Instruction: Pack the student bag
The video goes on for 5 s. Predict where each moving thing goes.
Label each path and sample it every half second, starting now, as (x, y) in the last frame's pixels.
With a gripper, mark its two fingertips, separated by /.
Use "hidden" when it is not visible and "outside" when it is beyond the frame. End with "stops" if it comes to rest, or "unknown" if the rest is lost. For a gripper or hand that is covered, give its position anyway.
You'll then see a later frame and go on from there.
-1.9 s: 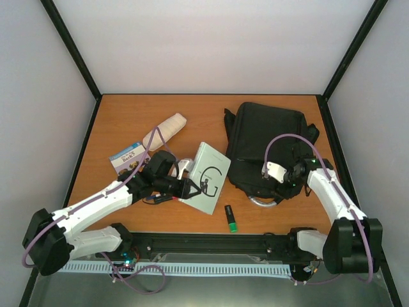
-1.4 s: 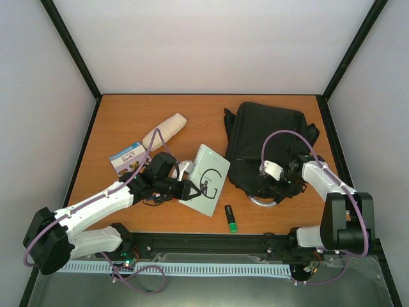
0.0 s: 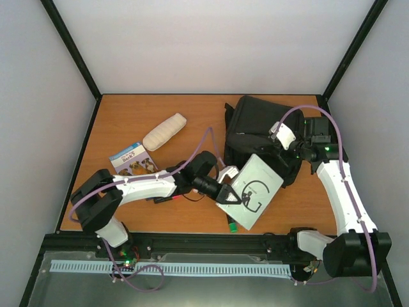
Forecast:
black backpack: (265, 141) (266, 143) (266, 145) (266, 148) stops
pale green book with black lettering: (250, 191) (255, 184) (261, 177) (259, 177) (258, 177) (258, 177) (256, 176) (253, 176) (252, 177) (252, 177) (256, 178)
robot's left gripper: (239, 202)/(241, 203) (251, 198)/(253, 198) (253, 186)/(255, 185) (250, 186)/(252, 185) (251, 186)/(253, 185) (252, 186)/(254, 185) (248, 187)/(255, 184) (231, 187)/(244, 185) (223, 194)/(235, 191) (233, 198)/(242, 195) (240, 194)/(242, 193)
robot's right gripper: (274, 147)/(274, 147) (275, 147)/(275, 147) (274, 151)/(274, 151) (269, 173)/(271, 168) (261, 182)/(266, 164) (257, 179)/(263, 164) (264, 159)/(265, 159) stops

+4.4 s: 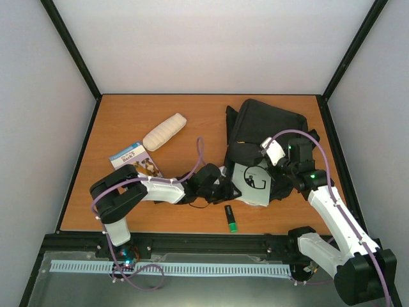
black backpack: (267, 148) (267, 149) (266, 150) (265, 151) (267, 151) (276, 155) (275, 157) (274, 159) (275, 158) (269, 156) (266, 151)
pale green book with black lettering: (252, 177) (255, 177) (260, 175) (264, 170) (267, 160) (274, 158) (270, 160) (270, 161) (270, 159) (265, 158) (263, 152)
robot's left gripper: (232, 198)/(242, 195) (240, 194)/(242, 193) (242, 189)/(244, 188) (244, 183)/(246, 182) (247, 173)/(248, 171) (246, 168)/(251, 165) (230, 170)/(239, 168) (221, 167)/(232, 166) (237, 162)/(237, 162) (232, 170)/(234, 170) (211, 162)/(224, 168)
robot's right gripper: (265, 158)/(266, 157) (265, 158)/(265, 158) (265, 158)/(266, 158) (264, 159)/(265, 158) (262, 161)/(262, 160) (262, 164)/(263, 164) (265, 164)/(265, 163) (266, 167)/(267, 166) (268, 167)/(269, 166) (271, 158)/(271, 157) (272, 148)/(273, 147)

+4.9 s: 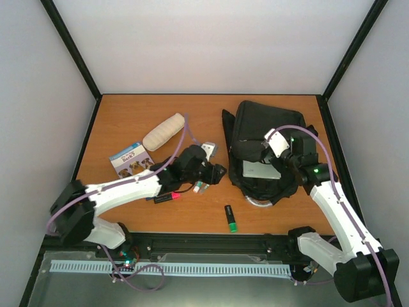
pale green book with black lettering: (263, 152) (264, 153) (264, 155) (264, 155) (265, 154) (266, 152) (266, 151) (266, 151) (265, 142) (264, 139) hidden
robot's left gripper: (214, 168)/(226, 172) (235, 146)/(244, 157) (246, 155)/(252, 166) (251, 154)/(256, 163) (254, 155)/(254, 155) (251, 147)/(251, 147) (250, 146)/(250, 146) (249, 147)/(249, 147) (244, 142)/(244, 142) (244, 145)/(244, 145) (239, 159)/(244, 162)
robot's right gripper: (272, 148)/(273, 147) (273, 148)/(273, 147) (273, 149)/(274, 149) (273, 150)/(274, 149) (270, 153)/(277, 147) (268, 181)/(271, 174) (261, 184)/(263, 175) (255, 178)/(256, 168) (253, 156)/(254, 152) (254, 175)/(256, 164) (257, 184)/(263, 171)

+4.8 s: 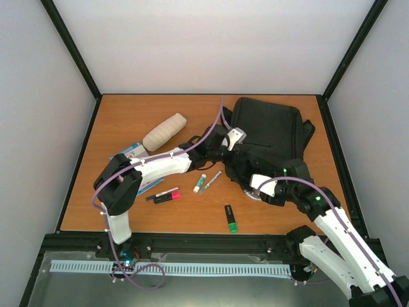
beige pencil case: (164, 132) (164, 132) (164, 132) (164, 132) (164, 132) (164, 132) (164, 132) (164, 132) (164, 132) (164, 132) (173, 130)
robot's left gripper: (244, 155)/(245, 155) (216, 158)/(230, 165) (136, 162)/(159, 154) (131, 179)/(149, 166) (131, 160)/(150, 148) (123, 148)/(144, 138) (112, 162)/(129, 148) (111, 173)/(126, 160) (121, 173)/(131, 164) (114, 185)/(127, 173) (128, 171)/(136, 162)
robot's right gripper: (259, 192)/(262, 178) (253, 175)/(261, 163) (253, 175)/(262, 163) (253, 175)/(262, 164) (252, 176)/(262, 166) (248, 163)/(257, 153) (210, 133)/(218, 126) (178, 149)/(182, 146) (162, 157)/(166, 154) (153, 173)/(158, 169) (155, 176)/(158, 174)

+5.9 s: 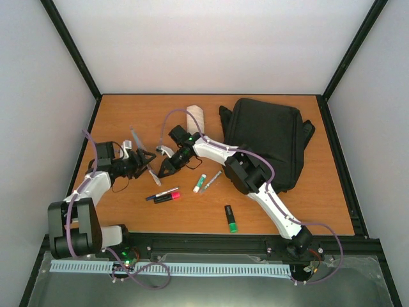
picture book with dogs on the cover: (145, 157) (142, 160) (136, 156) (158, 136) (195, 139) (206, 160) (208, 179) (208, 185) (225, 190) (247, 183) (260, 173)
robot's left gripper: (149, 165)/(156, 156) (136, 171)/(141, 166) (134, 170)/(135, 169) (147, 152)/(147, 152) (197, 144)/(198, 144) (196, 174)/(196, 174) (194, 192)/(194, 192) (194, 197)/(194, 197) (210, 204)/(210, 204) (238, 186)/(239, 186) (246, 177)/(246, 177)
robot's right gripper: (159, 179)/(161, 178) (159, 179)/(161, 178) (162, 178)/(166, 175) (195, 156)/(198, 148) (264, 165)/(273, 154) (267, 179)/(276, 164) (261, 187)/(266, 171) (263, 176)/(264, 173) (263, 143)/(263, 143) (265, 142)/(265, 142) (263, 146)/(263, 145)

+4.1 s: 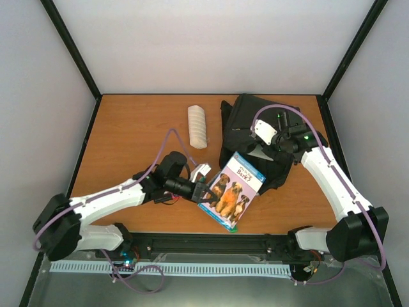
picture book with dogs on the cover: (231, 191) (252, 180) (260, 171) (258, 162) (257, 160) (257, 160) (259, 159) (261, 148) (261, 143) stops
robot's left gripper: (217, 200)/(217, 200) (243, 183)/(244, 183) (245, 174)/(246, 174) (240, 165)/(247, 163) (224, 157)/(237, 155) (231, 187)/(231, 187) (242, 183)/(242, 183) (255, 173)/(255, 173) (255, 173)/(255, 173) (231, 177)/(243, 177) (185, 152)/(202, 147)
robot's right gripper: (263, 143)/(263, 143) (264, 143)/(265, 143) (263, 147)/(263, 147) (262, 151)/(262, 151) (261, 150)/(261, 150) (262, 152)/(262, 152) (262, 152)/(262, 152) (262, 151)/(262, 151) (262, 152)/(263, 152) stops

